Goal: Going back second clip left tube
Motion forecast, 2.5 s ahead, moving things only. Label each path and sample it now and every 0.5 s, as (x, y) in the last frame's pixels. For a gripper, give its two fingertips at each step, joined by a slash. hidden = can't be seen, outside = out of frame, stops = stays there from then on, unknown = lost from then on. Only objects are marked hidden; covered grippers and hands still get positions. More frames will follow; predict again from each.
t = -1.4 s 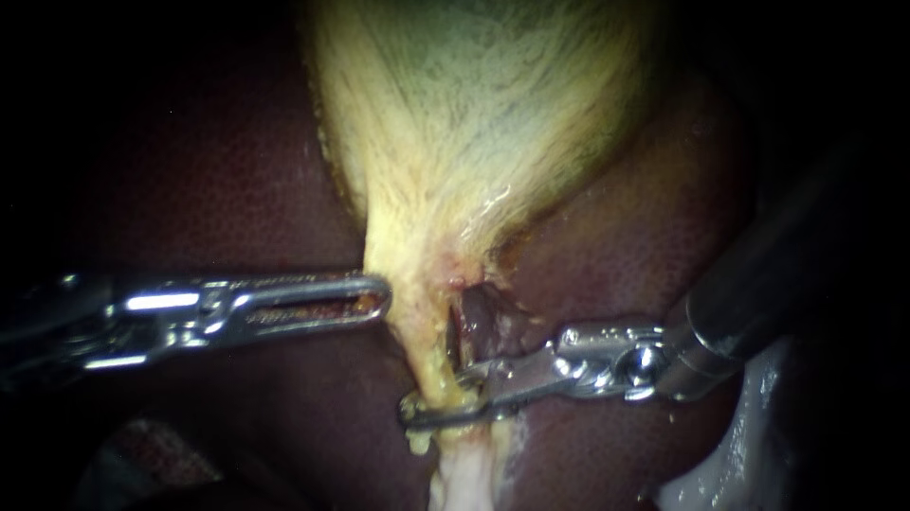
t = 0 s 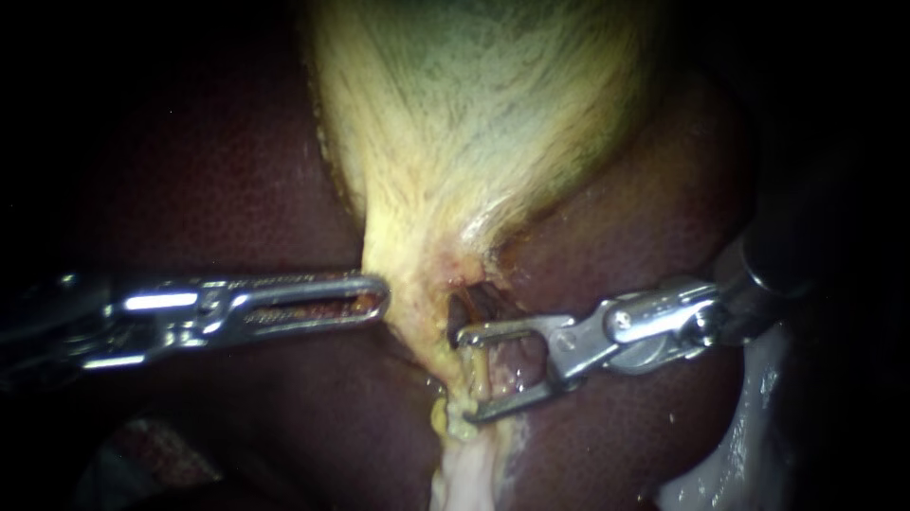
left gripper: (387, 298)/(384, 290) (386, 298)/(383, 290) (385, 298)/(382, 290) (386, 296)/(384, 287) (406, 286)/(403, 277) (445, 287)/(441, 280)
right gripper: (456, 338)/(466, 419) (461, 337)/(469, 419) (488, 334)/(496, 415) (541, 310)/(553, 394) (561, 299)/(576, 385) (564, 299)/(580, 387)

